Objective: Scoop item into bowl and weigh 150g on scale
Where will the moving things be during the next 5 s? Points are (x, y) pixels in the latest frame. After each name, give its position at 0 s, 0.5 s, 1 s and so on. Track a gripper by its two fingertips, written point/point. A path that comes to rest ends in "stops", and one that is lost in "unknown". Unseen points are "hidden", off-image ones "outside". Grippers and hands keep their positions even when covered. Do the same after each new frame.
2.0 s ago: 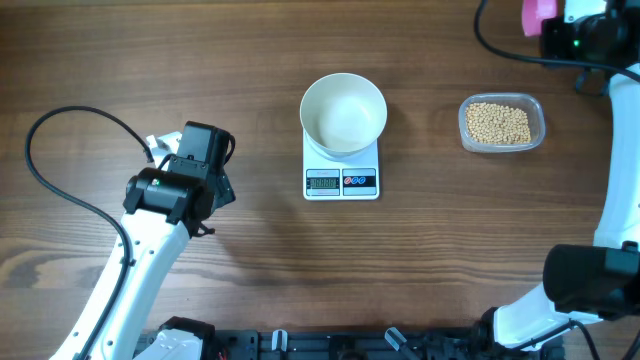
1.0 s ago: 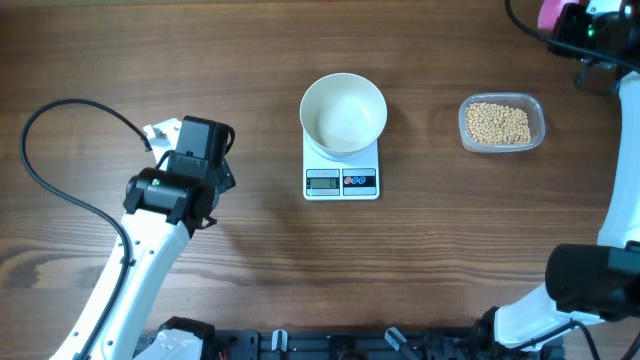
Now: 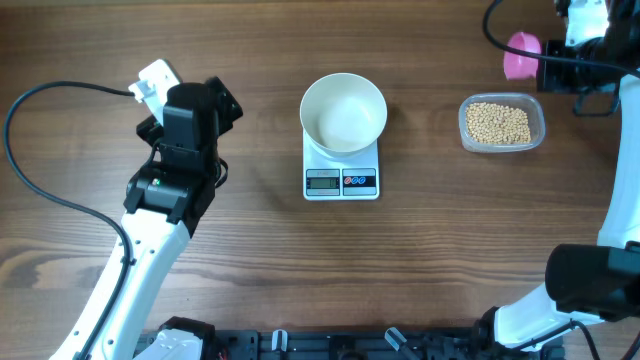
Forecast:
pink measuring scoop: (526, 58) (540, 75) (528, 85) (526, 96) (525, 107) (520, 119) (513, 122) (507, 123) (508, 125) (504, 126) (502, 126)
left gripper: (233, 115)/(165, 140) (256, 132)/(192, 152) (259, 136)/(196, 154) stops
right gripper: (542, 63)/(542, 71) (549, 77)/(549, 85) (538, 88)/(538, 96) (534, 97)/(534, 105) (531, 106)/(531, 114) (525, 117)/(525, 125) (518, 119)/(518, 127) (511, 121)/(511, 129) (514, 129)/(513, 136) (504, 139)/(502, 145) (503, 141)/(501, 147)

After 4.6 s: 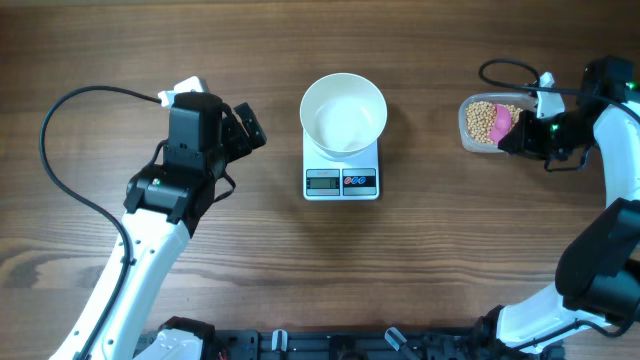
pink measuring scoop: (503, 126) (502, 126) (500, 127) (499, 127) (497, 127) (497, 125) (512, 125) (524, 126) (526, 124) (504, 117) (468, 106)
right gripper: (501, 141)/(499, 147) (504, 141)/(502, 147) (506, 142)/(504, 147) (509, 142)/(507, 147) (510, 147)/(508, 152) (515, 145)/(513, 150) (530, 147)/(528, 152) (544, 152)/(541, 157) (547, 154)/(544, 159) (528, 148)/(525, 153) (494, 137)/(491, 142)

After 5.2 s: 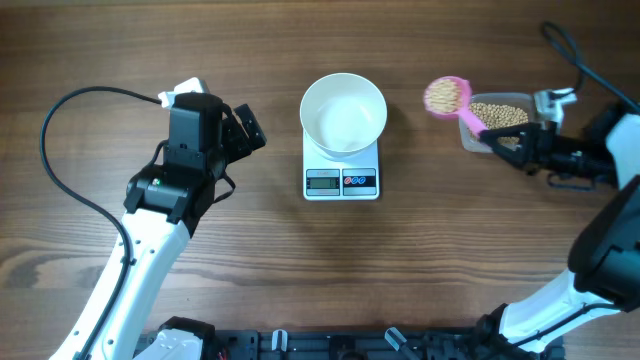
pink measuring scoop: (453, 102) (403, 99) (381, 85) (364, 96) (367, 83) (361, 89) (358, 89) (352, 89) (359, 77) (408, 48) (463, 43)
right gripper: (481, 132)/(478, 137) (437, 124)/(434, 129) (413, 104)/(410, 110) (388, 108)/(386, 114) (389, 99)/(387, 105) (379, 102)/(378, 108) (367, 106)/(365, 112) (360, 108)/(358, 114) (374, 97)/(372, 103) (434, 75)/(431, 81) (488, 73)/(485, 79)

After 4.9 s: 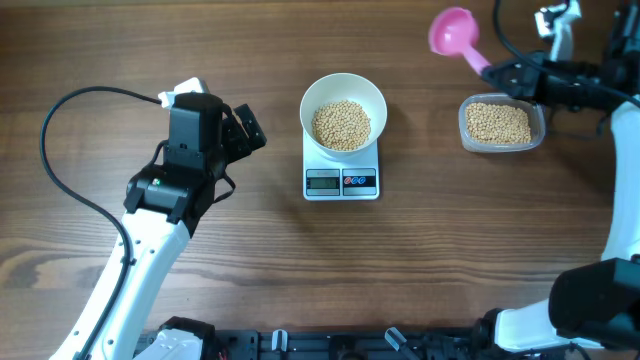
pink measuring scoop: (458, 37) (483, 69) (508, 100) (524, 119) (525, 119) hidden hidden (496, 121) (492, 123) (495, 123) (501, 123)
right gripper: (485, 69)/(482, 75) (498, 90)/(497, 97) (512, 111)/(511, 119) (520, 124)/(520, 132) (519, 125)/(519, 133) (514, 125)/(514, 133) (510, 126)/(510, 134) (497, 127)/(497, 135) (488, 133)/(488, 140) (501, 135)/(499, 141) (513, 138)/(511, 143)

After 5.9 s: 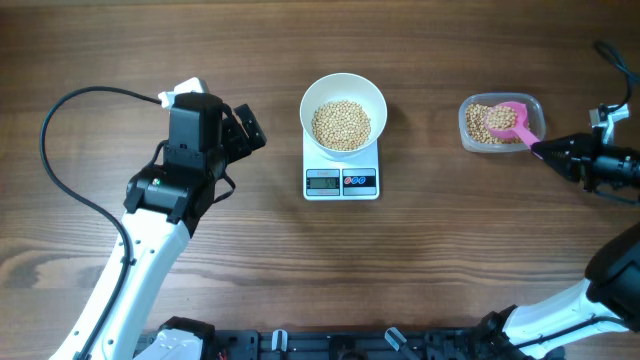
pink measuring scoop: (511, 123) (453, 115) (406, 89) (373, 92) (357, 93) hidden (369, 77) (483, 77) (530, 99) (521, 118) (512, 123)
right gripper: (533, 144)/(531, 149) (485, 135)/(482, 140) (444, 110)/(441, 116) (400, 105)/(397, 111) (372, 103)/(370, 109) (350, 108)/(348, 114) (380, 96)/(378, 102) (502, 97)/(499, 103) (544, 108)/(543, 115) (521, 123)/(521, 131) (509, 128)/(509, 136)

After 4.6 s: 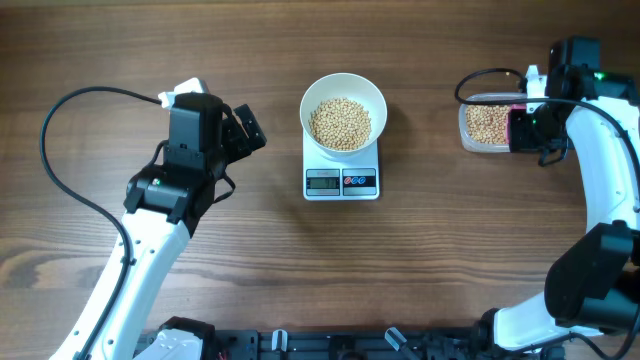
pink measuring scoop: (518, 122) (510, 123) (490, 123) (490, 126) (507, 124) (528, 126) (529, 117) (502, 103) (418, 95) (373, 96) (366, 97)
right gripper: (515, 126)/(515, 134) (508, 128)/(508, 136) (490, 128)/(490, 136) (496, 139)/(494, 145) (521, 139)/(518, 144) (546, 146)/(543, 151) (550, 142)/(547, 147) (527, 129)/(524, 135) (451, 116)/(448, 122) (407, 112)/(405, 118) (393, 110)/(391, 116)

